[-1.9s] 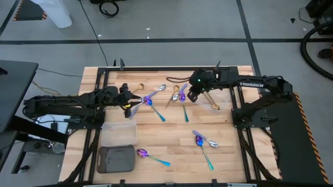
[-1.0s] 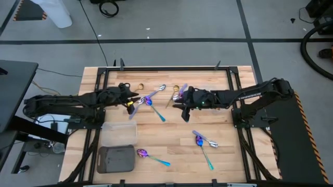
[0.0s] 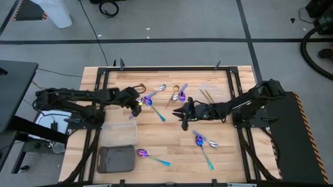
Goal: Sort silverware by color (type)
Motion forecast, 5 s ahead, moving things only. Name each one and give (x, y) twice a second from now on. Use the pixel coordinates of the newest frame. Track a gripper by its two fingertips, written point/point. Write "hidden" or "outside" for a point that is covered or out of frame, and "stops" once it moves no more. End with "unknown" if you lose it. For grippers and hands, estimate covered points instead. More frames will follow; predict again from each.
silver spoon with lavender handle: (137, 107) (137, 107) (137, 107) (137, 107) (138, 106) (139, 106) (140, 114) (135, 124) (125, 130) (122, 133) (122, 133)
iridescent spoon with teal handle: (154, 108) (155, 109) (156, 110) (160, 113) stops
robot's left gripper: (139, 103)/(141, 106) (134, 105)/(138, 109) (134, 108)/(136, 112) (135, 109)/(136, 110) (137, 106)/(138, 107) (137, 106)/(138, 107) (137, 114)/(138, 116) (132, 125)/(132, 127) (121, 132)/(122, 134) (118, 133)/(118, 135) (118, 132)/(119, 134)

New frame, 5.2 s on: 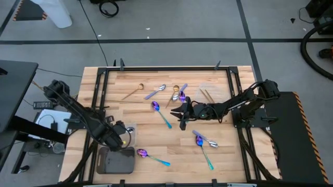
robot's left gripper: (118, 133)/(118, 135) (118, 133)/(118, 135) (117, 132)/(118, 135) (117, 133)/(118, 136) (121, 129)/(123, 133) (125, 120)/(127, 123) (130, 108)/(132, 111) (141, 101)/(142, 105) (147, 94)/(149, 97) (152, 93)/(154, 96) (153, 88)/(154, 91)

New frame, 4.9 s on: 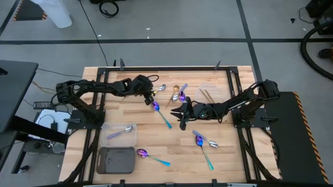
silver spoon with lavender handle: (156, 91) (156, 91) (156, 91) (156, 91) (155, 91) (155, 92) (156, 92) (158, 97) (157, 106) (152, 111) (147, 115)
robot's left gripper: (152, 89)/(154, 92) (153, 89)/(155, 91) (154, 90)/(156, 93) (153, 91)/(155, 94) (150, 93)/(152, 96) (150, 95)/(151, 96) (152, 94)/(152, 95) (152, 96)/(152, 98) (150, 103)/(151, 105) (146, 109)/(146, 111) (139, 113)/(139, 115)

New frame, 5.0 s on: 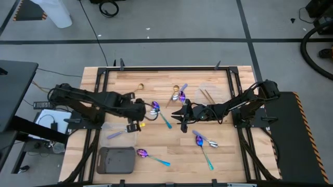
silver spoon with lavender handle: (147, 115) (139, 119) (131, 125) (123, 128) (120, 131) (124, 139) stops
robot's left gripper: (139, 113)/(139, 115) (129, 118)/(129, 120) (122, 125)/(123, 127) (116, 128)/(117, 130) (113, 132)/(114, 134) (115, 134)/(115, 134) (116, 134)/(116, 135) (124, 129)/(124, 131) (127, 115)/(129, 118) (127, 103)/(129, 107) (129, 95)/(132, 98)

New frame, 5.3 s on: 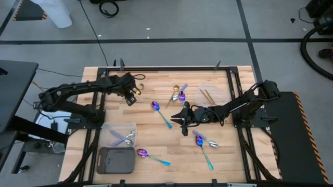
small gold spoon: (134, 91) (134, 91) (134, 91) (134, 91) (136, 93) (141, 96) (149, 102) (155, 105) (161, 108) (165, 109) (166, 109)
robot's left gripper: (130, 91)/(133, 96) (129, 92)/(132, 96) (130, 92)/(132, 96) (131, 95)/(132, 97) (132, 96)/(132, 97) (138, 99)/(138, 99) (148, 101)/(147, 102) (154, 102)/(154, 102) (158, 104)/(158, 104) (164, 104)/(164, 104) (165, 104)/(165, 105)
robot's right gripper: (171, 120)/(171, 117) (171, 121)/(171, 118) (171, 122)/(171, 119) (171, 123)/(172, 120) (171, 122)/(172, 120) (172, 121)/(173, 119) (171, 116)/(172, 114) (167, 113)/(169, 111) (165, 111)/(167, 108) (164, 111)/(165, 109) (164, 111)/(165, 110)

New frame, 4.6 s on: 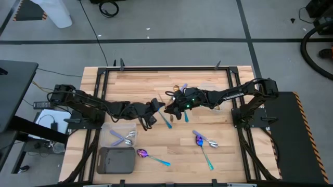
small gold spoon: (166, 109) (166, 109) (170, 105) (173, 101) (185, 97) (199, 93) (207, 93) (210, 98) (210, 101) stops
robot's left gripper: (165, 104)/(165, 104) (165, 104)/(165, 105) (166, 106)/(164, 108) (165, 109)/(165, 114) (166, 116)/(166, 121) (166, 116)/(167, 121) (166, 117)/(167, 122) (166, 122)/(166, 127) (164, 129)/(164, 133) (159, 127)/(159, 132) (153, 118)/(155, 122)
robot's right gripper: (164, 111)/(165, 109) (165, 111)/(165, 110) (166, 109)/(166, 109) (170, 104)/(170, 104) (181, 98)/(182, 98) (196, 93)/(196, 93) (211, 94)/(211, 93) (214, 98)/(214, 98) (211, 100)/(212, 100) (210, 100)/(212, 99) (207, 98)/(209, 97)

